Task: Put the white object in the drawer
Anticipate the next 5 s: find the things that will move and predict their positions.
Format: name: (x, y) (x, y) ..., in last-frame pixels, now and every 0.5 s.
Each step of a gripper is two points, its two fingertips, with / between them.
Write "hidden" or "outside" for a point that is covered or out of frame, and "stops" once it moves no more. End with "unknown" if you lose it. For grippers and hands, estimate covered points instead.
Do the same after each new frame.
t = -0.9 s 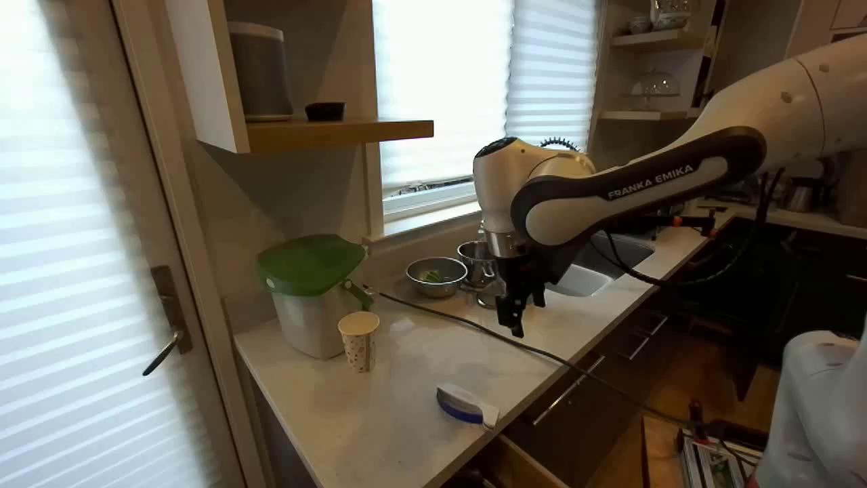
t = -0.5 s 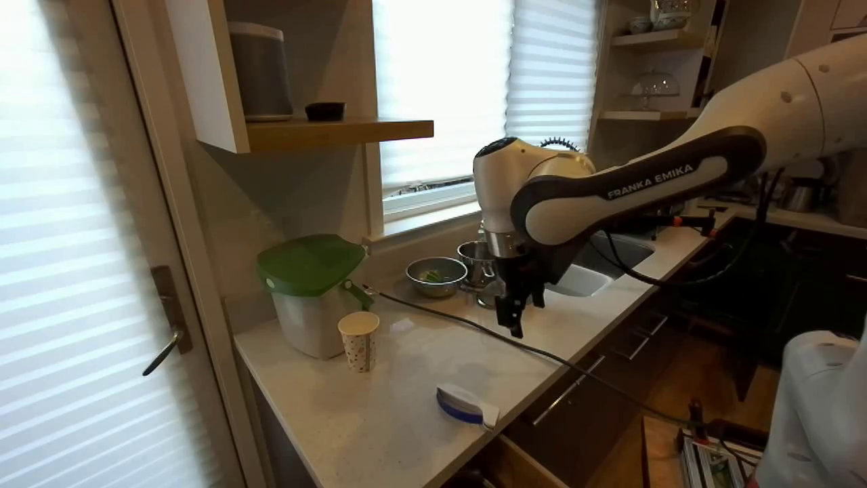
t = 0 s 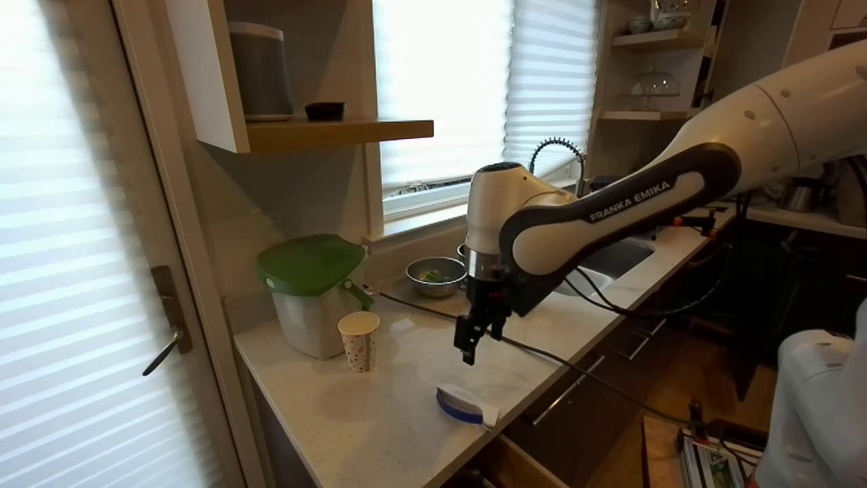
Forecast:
white and blue scrub brush: (466, 405) (466, 405) (466, 405) (467, 405) (467, 405) (464, 397) (466, 410) (489, 461) (504, 485) hidden hidden
gripper: (496, 338)/(472, 360) (477, 367)/(454, 392) (482, 378)/(460, 404) (484, 378)/(463, 403) (484, 381)/(466, 403) (475, 390)/(468, 400) (466, 391)/(460, 402) (488, 450)/(491, 468) (494, 471)/outside outside outside

